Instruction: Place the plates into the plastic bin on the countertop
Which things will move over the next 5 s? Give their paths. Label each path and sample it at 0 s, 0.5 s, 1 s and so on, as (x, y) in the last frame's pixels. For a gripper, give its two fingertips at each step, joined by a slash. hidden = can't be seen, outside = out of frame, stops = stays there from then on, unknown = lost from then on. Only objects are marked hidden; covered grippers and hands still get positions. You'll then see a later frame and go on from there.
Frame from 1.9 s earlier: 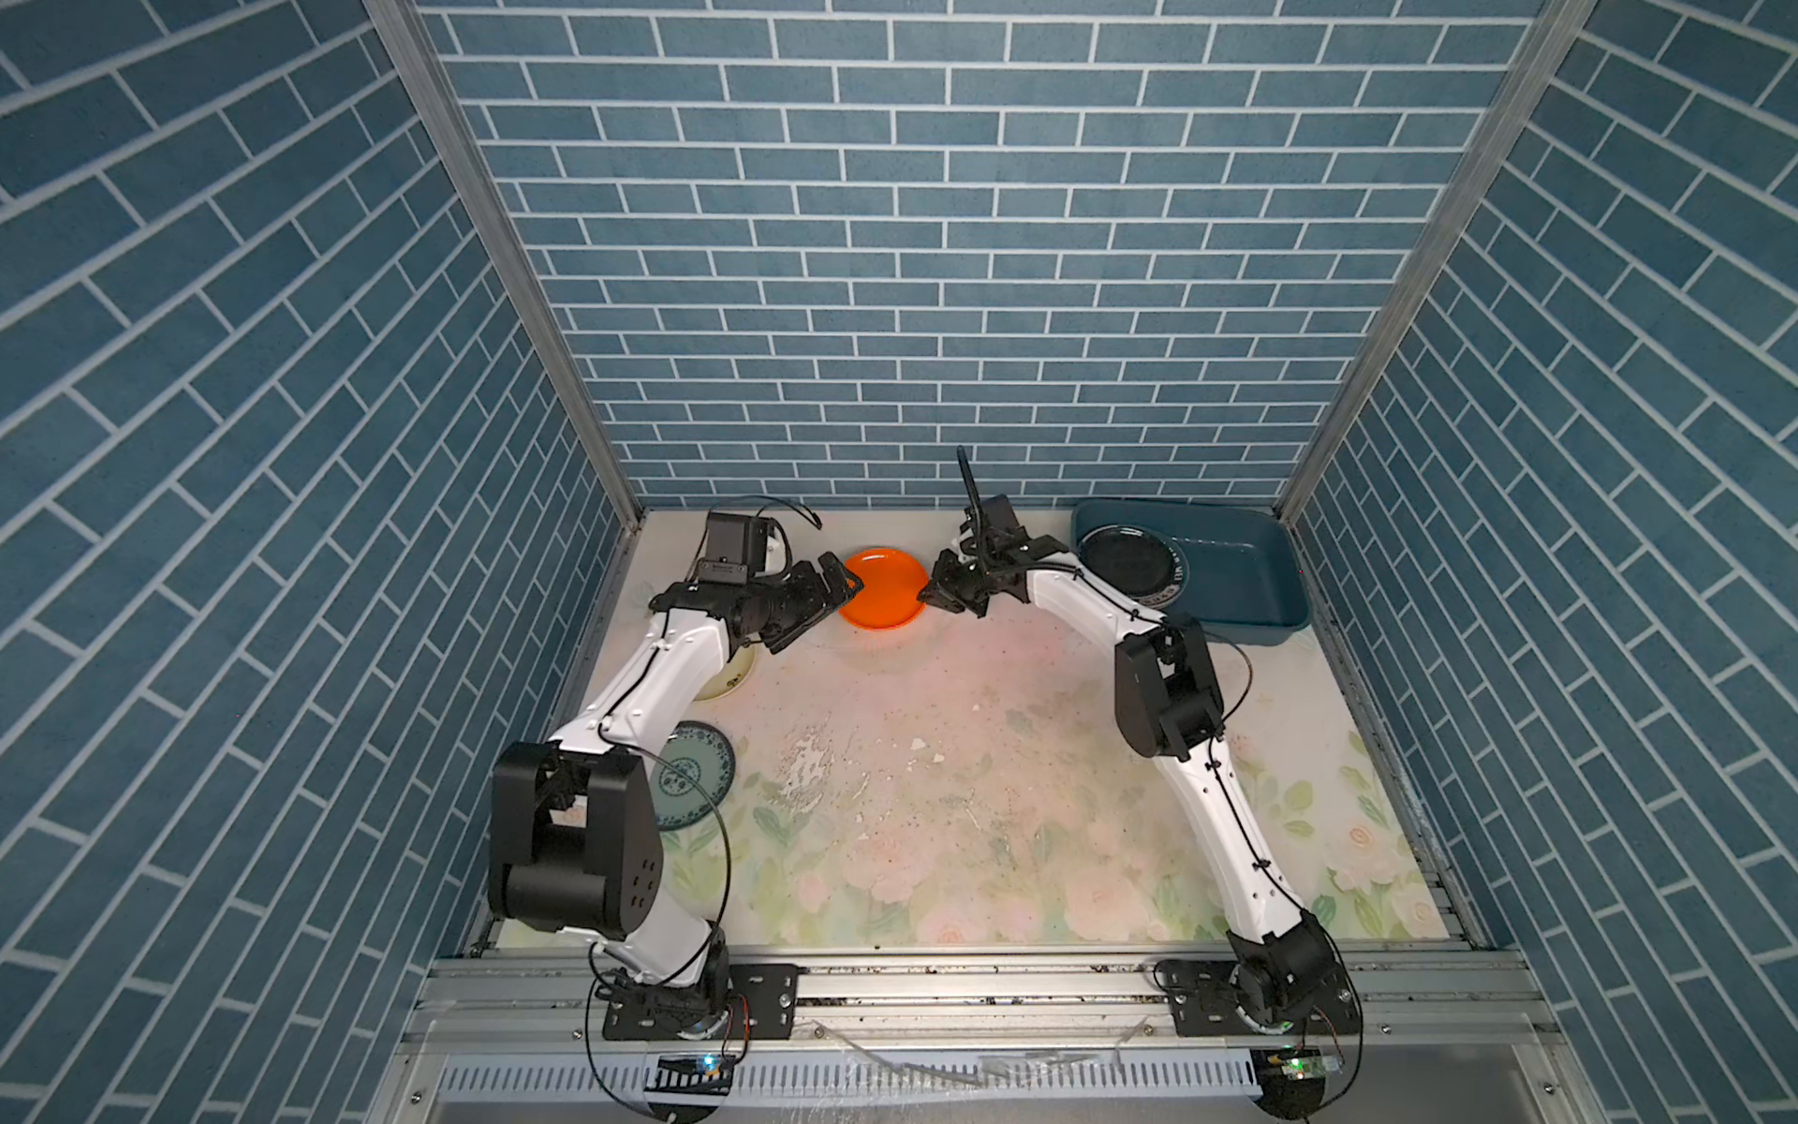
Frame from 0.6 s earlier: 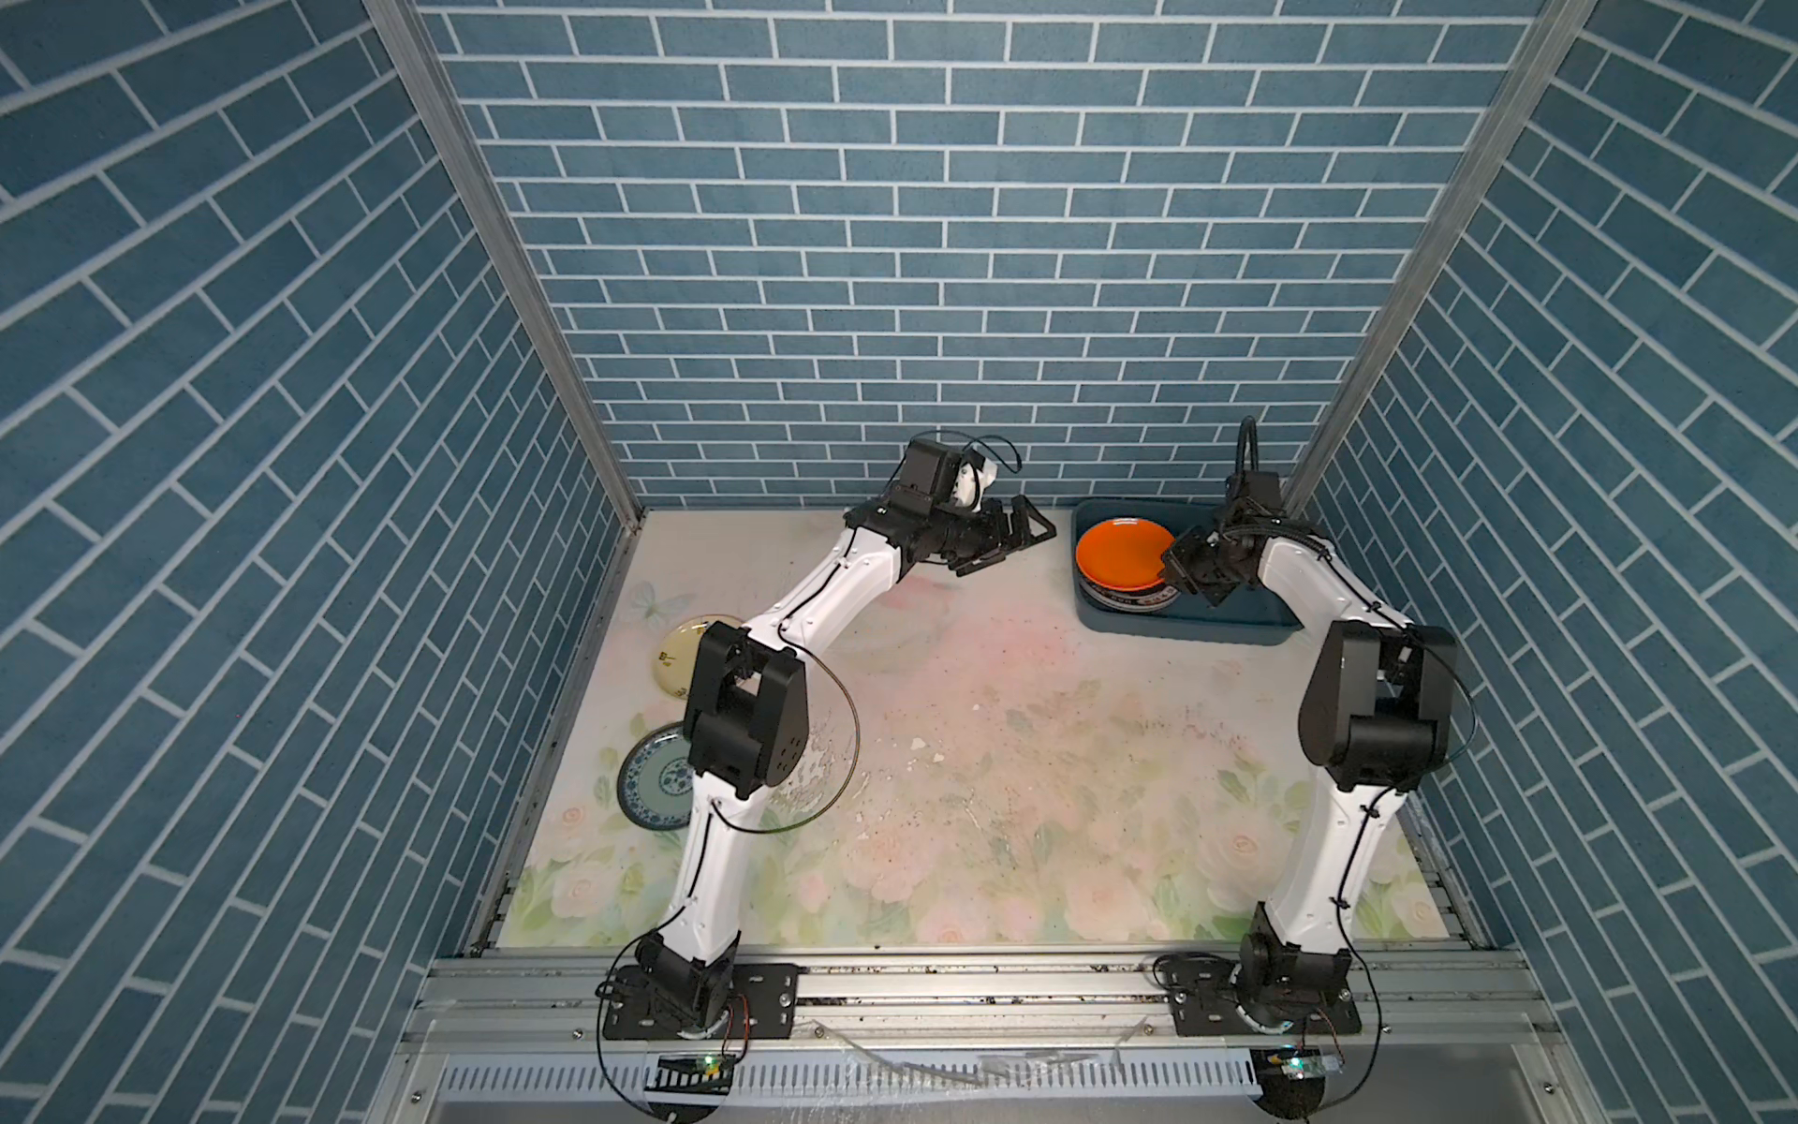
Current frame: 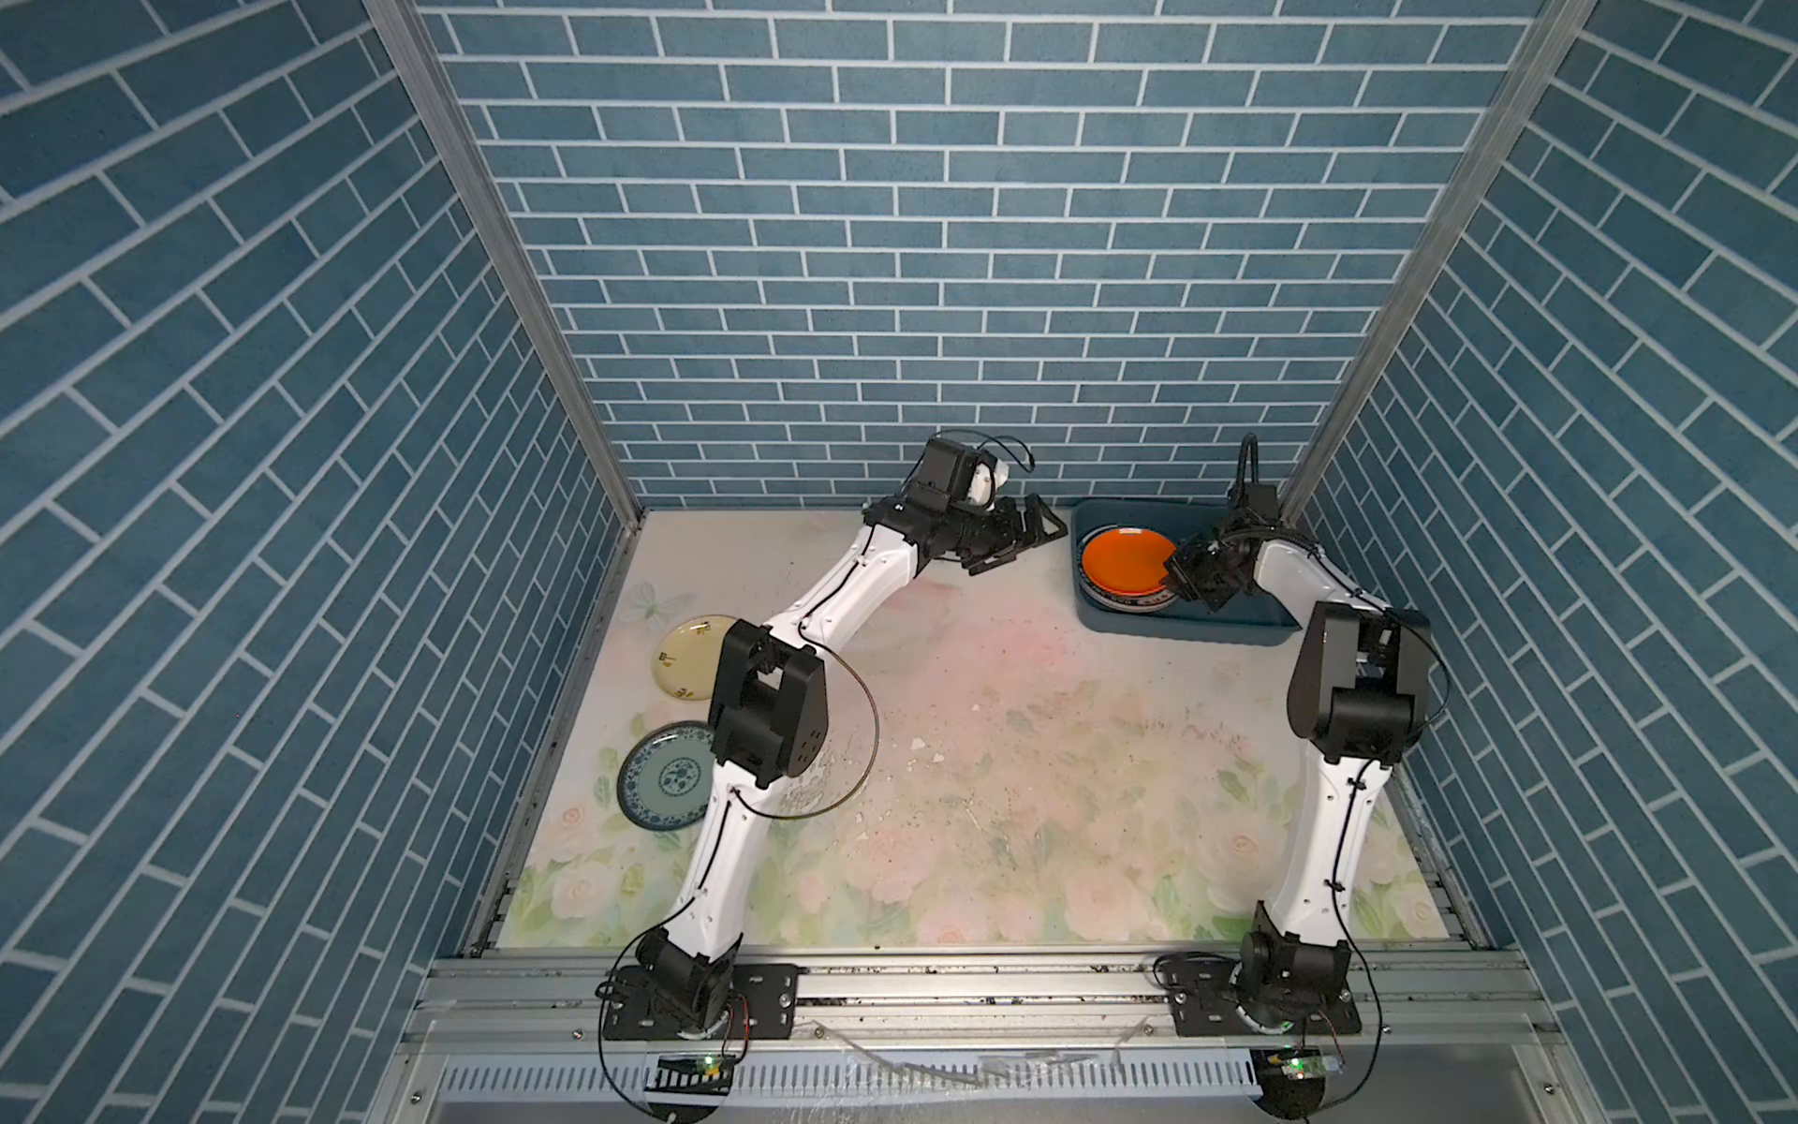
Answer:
robot's left gripper: (1018, 553)/(1066, 530) (1012, 563)/(1060, 539) (985, 573)/(1035, 548) (805, 598)/(857, 559) (654, 708)/(709, 649) (653, 842)/(693, 764) (674, 870)/(681, 790) (679, 876)/(672, 800) (676, 861)/(668, 784) stops
robot's right gripper: (1165, 581)/(1166, 583) (1156, 571)/(1173, 593) (1178, 517)/(1207, 549) (1011, 476)/(1048, 498) (864, 569)/(898, 584) (842, 611)/(872, 620) (806, 676)/(838, 671) (810, 665)/(842, 659) (790, 668)/(829, 657) (777, 699)/(815, 684) (779, 687)/(816, 670)

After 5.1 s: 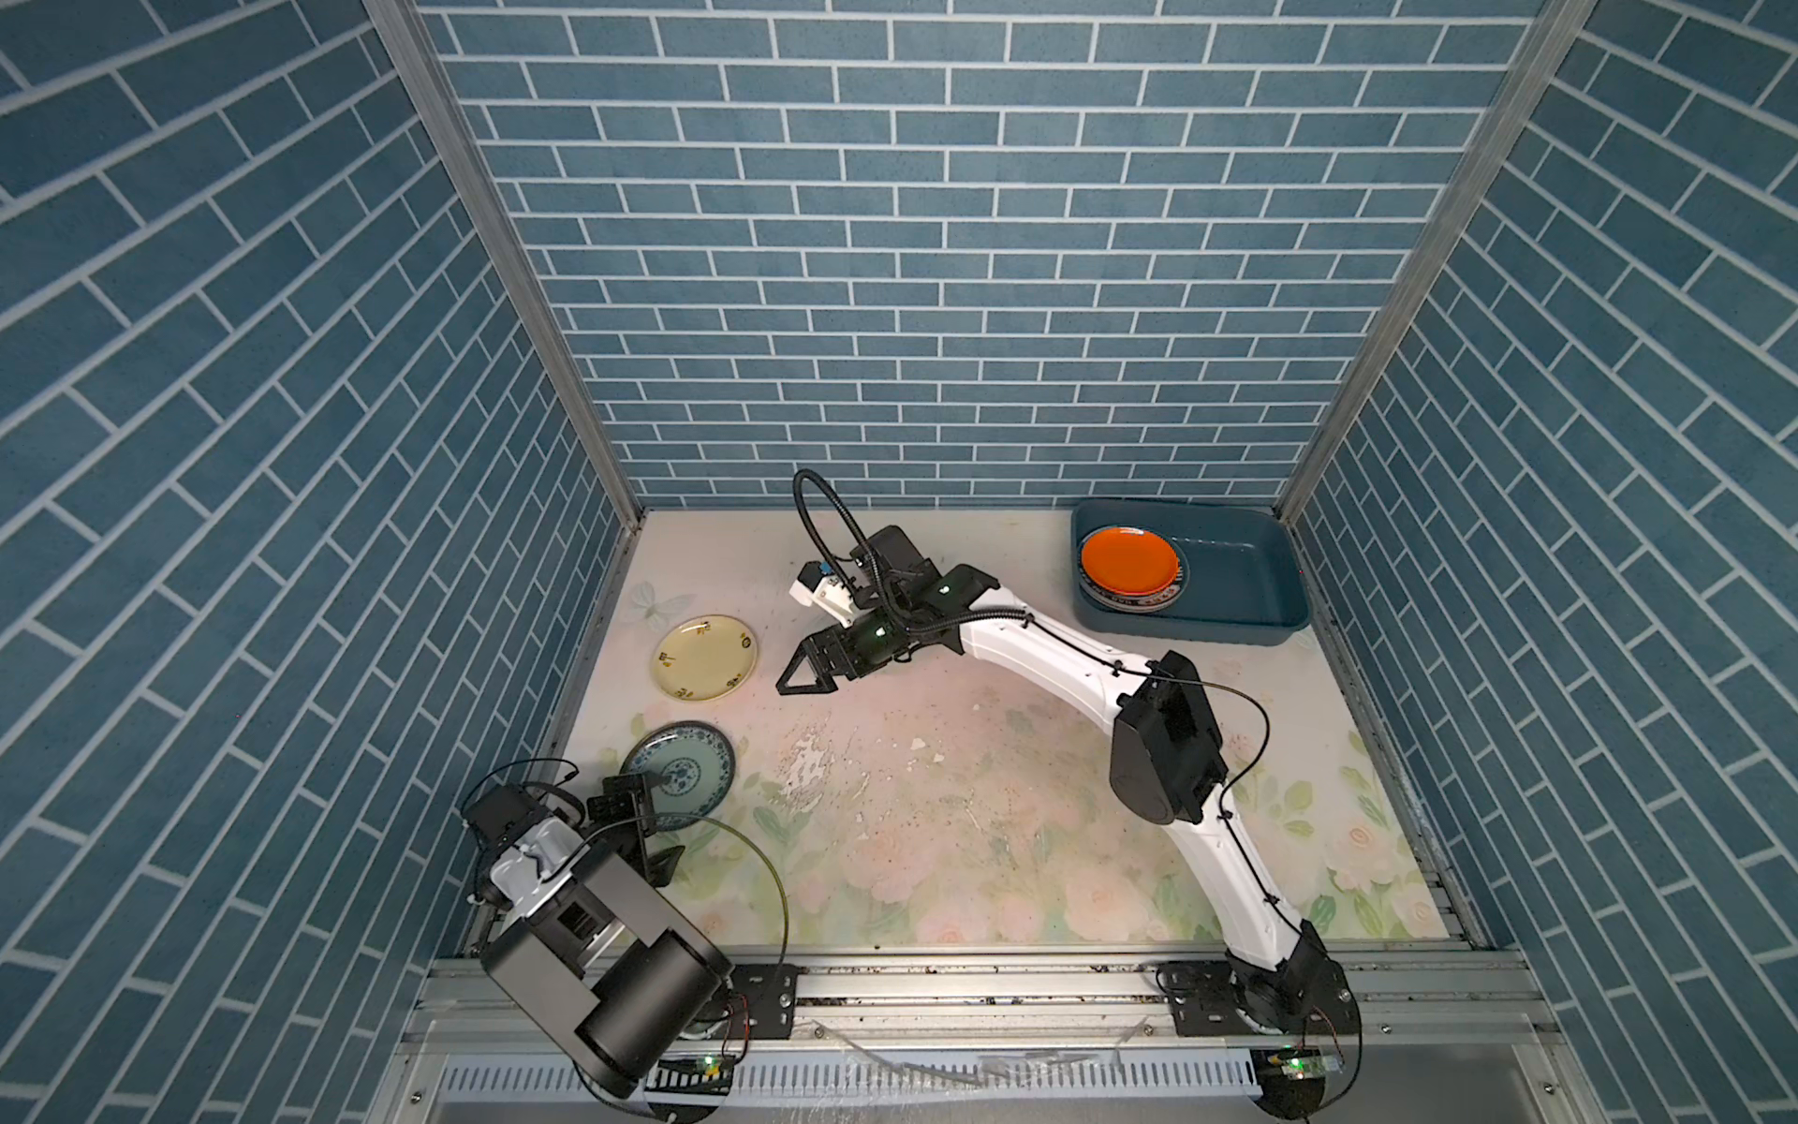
blue-green patterned plate: (677, 773) (674, 767) (672, 762) (664, 762) (668, 672) (879, 523) (1037, 506) (1070, 523) (1073, 525) (1073, 528) (1102, 531)
robot's left gripper: (682, 846)/(670, 779) (677, 822)/(665, 775) (670, 816)/(668, 800) (661, 811)/(661, 807) (644, 724)/(646, 719) (841, 553)/(843, 549) (993, 526)/(996, 523) (1030, 545)/(1032, 542) (1031, 549)/(1033, 546) (1030, 553)/(1038, 542) (982, 555)/(1016, 506)
robot's right gripper: (781, 687)/(818, 670) (795, 672)/(832, 659) (802, 673)/(841, 661) (804, 642)/(845, 631) (872, 556)/(915, 554) (1011, 467)/(1068, 476) (1111, 506)/(1165, 536) (1108, 514)/(1127, 529) (1104, 523)/(1123, 538) (1107, 535)/(1109, 536) (1131, 538)/(1133, 540)

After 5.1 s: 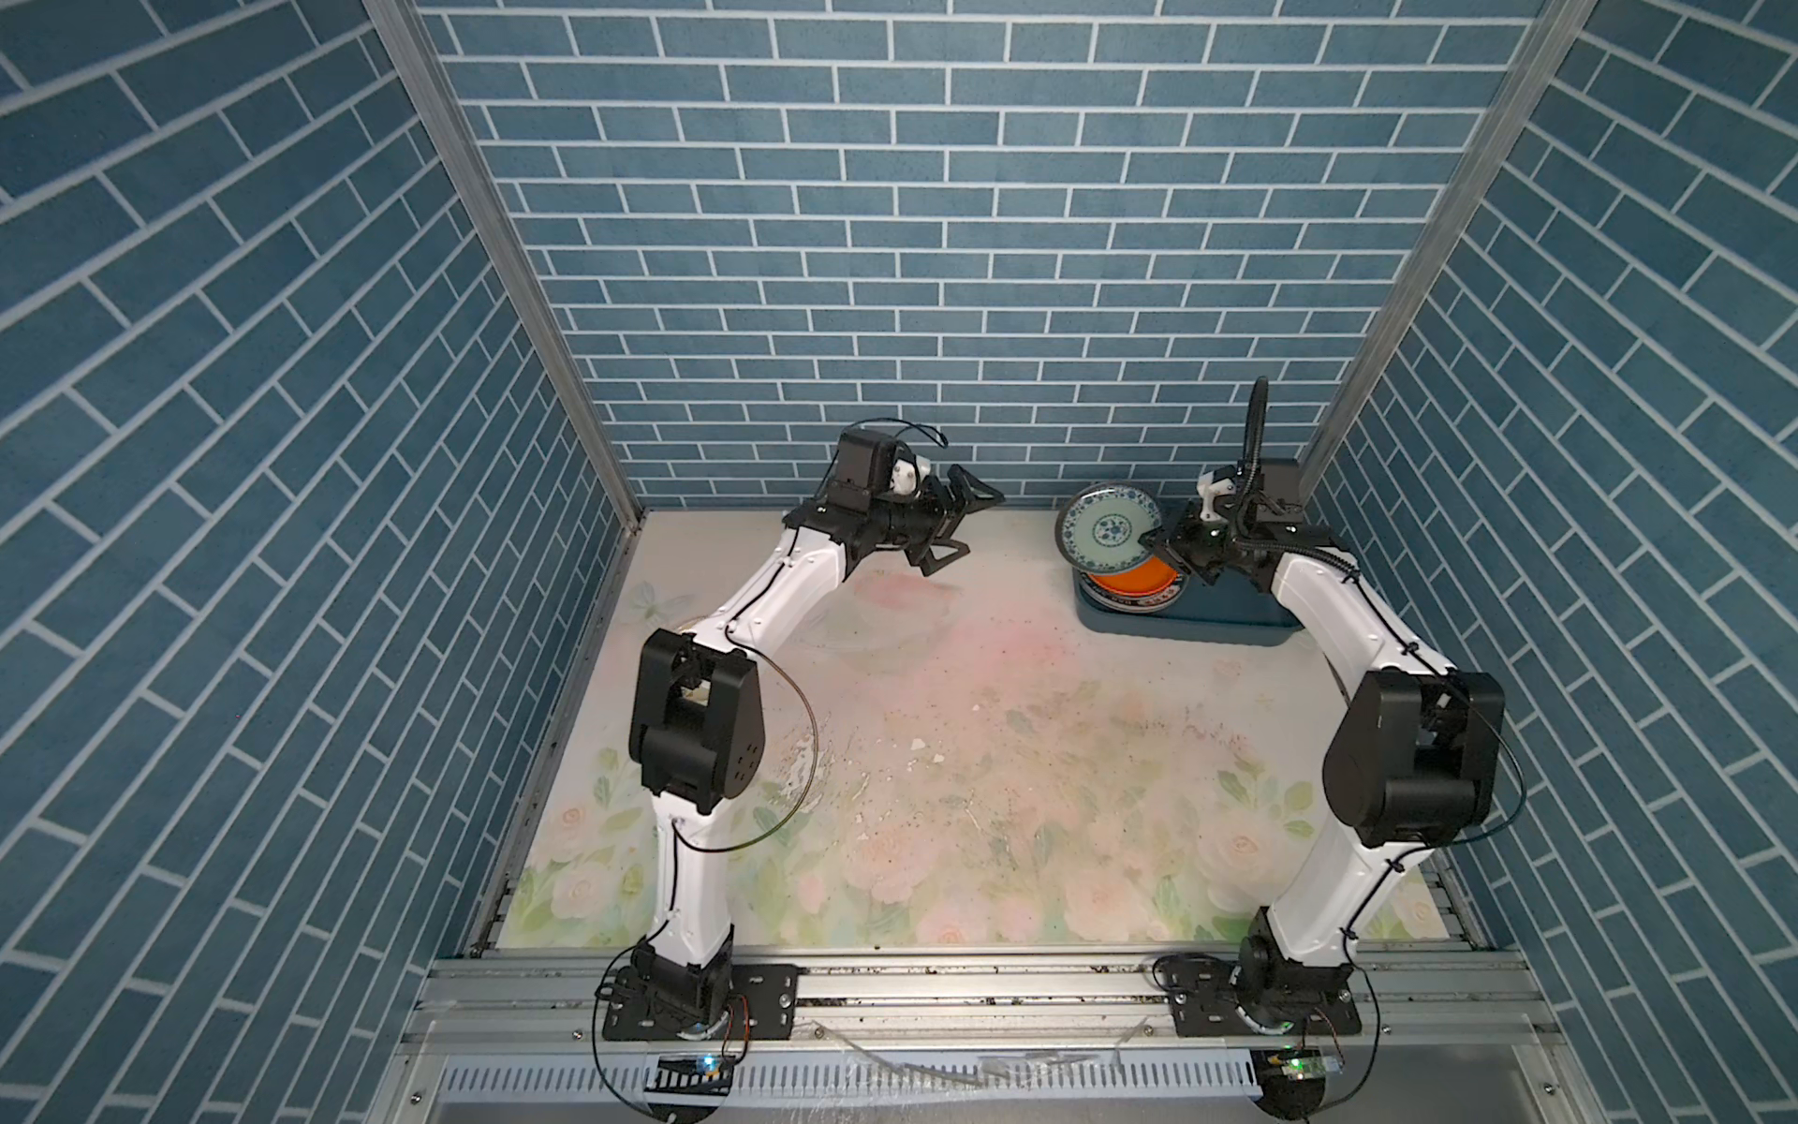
blue-green patterned plate: (1110, 531) (1132, 548) (1130, 561) stops
cream yellow plate: hidden (705, 655) (705, 655) (705, 655) (705, 655) (705, 655) (705, 655) (706, 653) (712, 644) (720, 614) (812, 560)
robot's left gripper: (970, 546)/(1003, 498) (971, 534)/(1005, 491) (969, 533)/(1003, 489) (955, 546)/(990, 502) (869, 565)/(905, 516) (701, 675)/(733, 612) (679, 734)/(697, 676) (690, 708)/(699, 670) (699, 692)/(700, 686) (701, 682)/(702, 678) (788, 574)/(789, 571)
robot's right gripper: (1144, 539)/(1146, 541) (1160, 559)/(1162, 561) (1149, 562)/(1159, 575) (1160, 536)/(1186, 562) (1150, 530)/(1179, 556) (1005, 473)/(1036, 490) (871, 532)/(895, 545) (836, 565)/(856, 581) (844, 574)/(867, 590) (869, 560)/(901, 581) (923, 538)/(952, 559)

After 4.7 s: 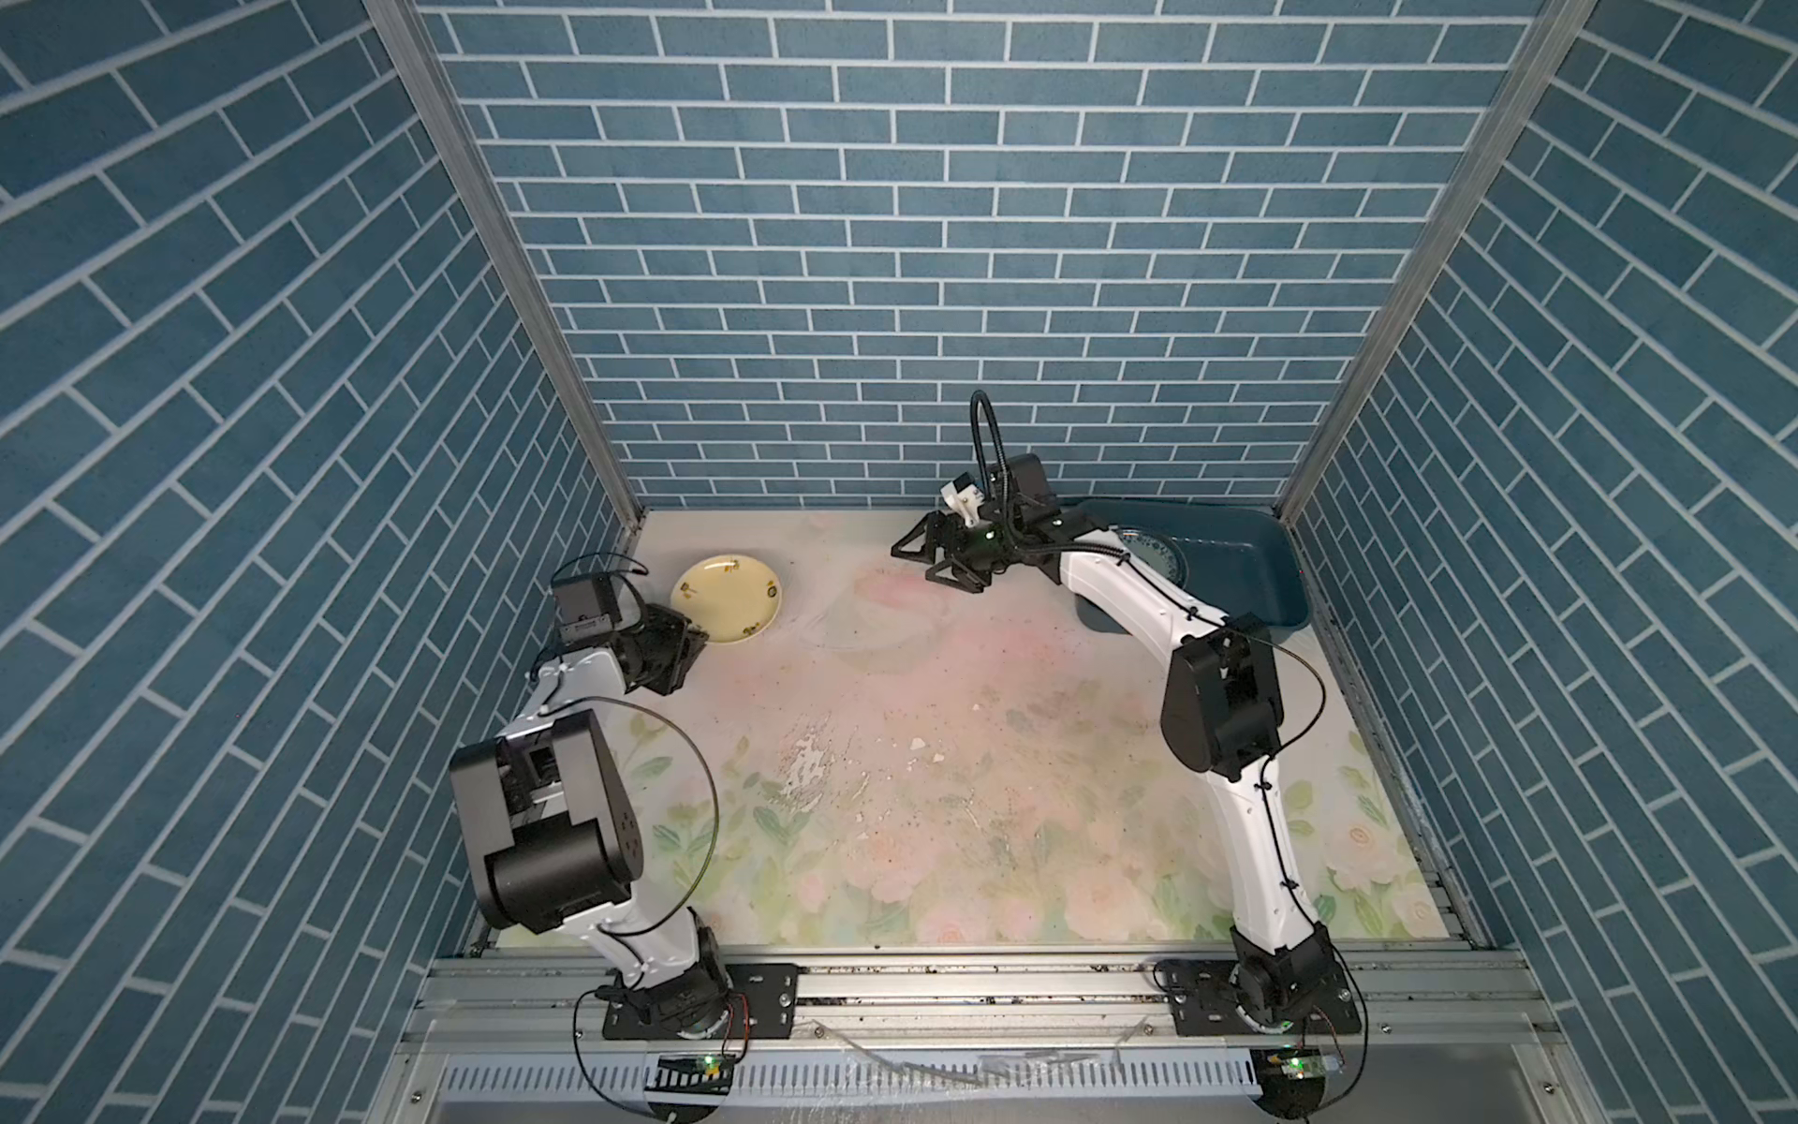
cream yellow plate: (725, 596) (871, 537) (901, 530) (925, 530) (947, 542) (1048, 547) (1124, 549) (1129, 555) stops
robot's left gripper: (707, 639)/(708, 635) (838, 574)/(840, 571) (883, 561)/(884, 558) (891, 567)/(893, 562) (885, 570)/(900, 532) (902, 535)/(932, 489) (959, 539)/(994, 500) (975, 539)/(1013, 501) (973, 540)/(1011, 502) (972, 544)/(1009, 505) (872, 530)/(926, 504)
robot's right gripper: (894, 551)/(925, 573) (931, 520)/(958, 538) (953, 519)/(970, 525) (970, 524)/(973, 525) (985, 533)/(987, 534) (1106, 554)/(1109, 556) (1172, 559)/(1174, 561) (1173, 568)/(1175, 570) (1170, 562)/(1180, 572) (1176, 542)/(1201, 563) (1217, 530)/(1261, 560)

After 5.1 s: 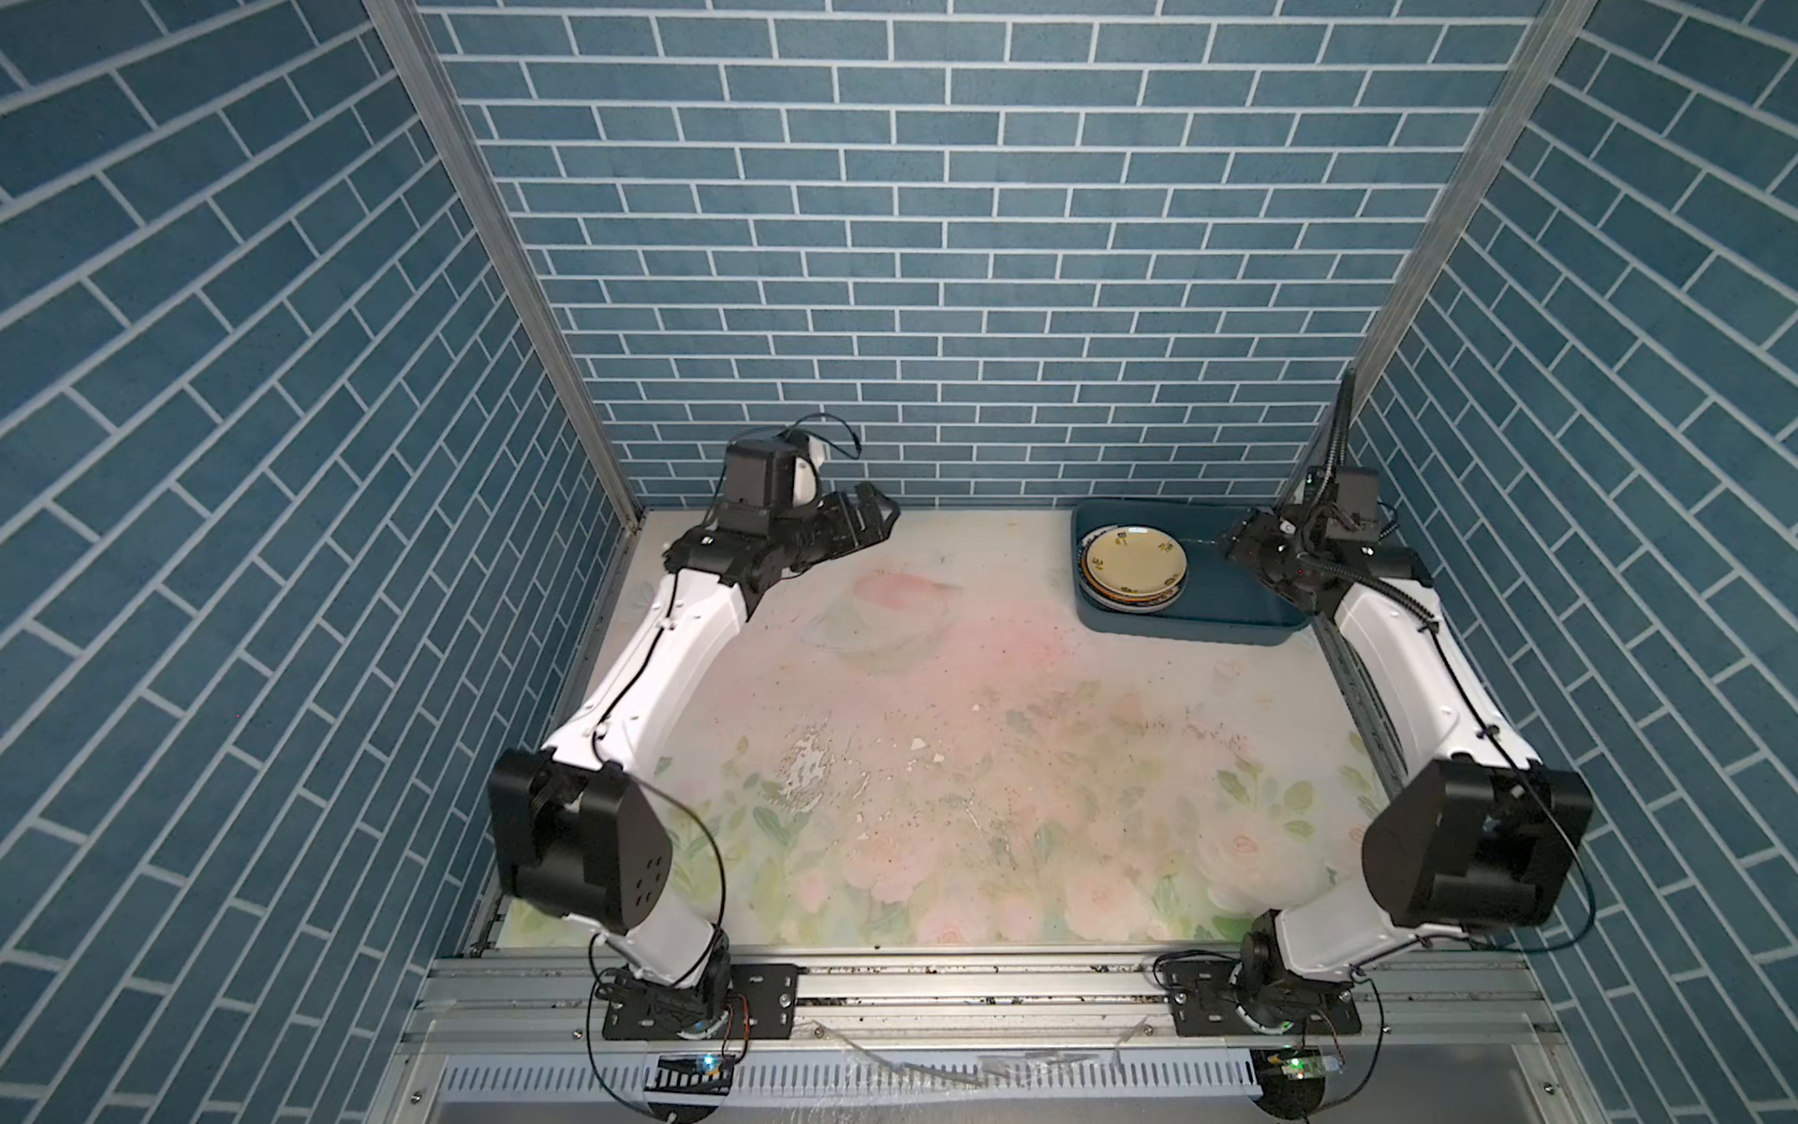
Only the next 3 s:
robot's left gripper: (839, 534)/(897, 511) (697, 643)/(772, 640) (678, 673)/(750, 666) stops
robot's right gripper: (1224, 538)/(1269, 568) (1262, 673)/(1338, 708) (1254, 691)/(1329, 721) (1228, 674)/(1299, 695) (1210, 664)/(1278, 680) stops

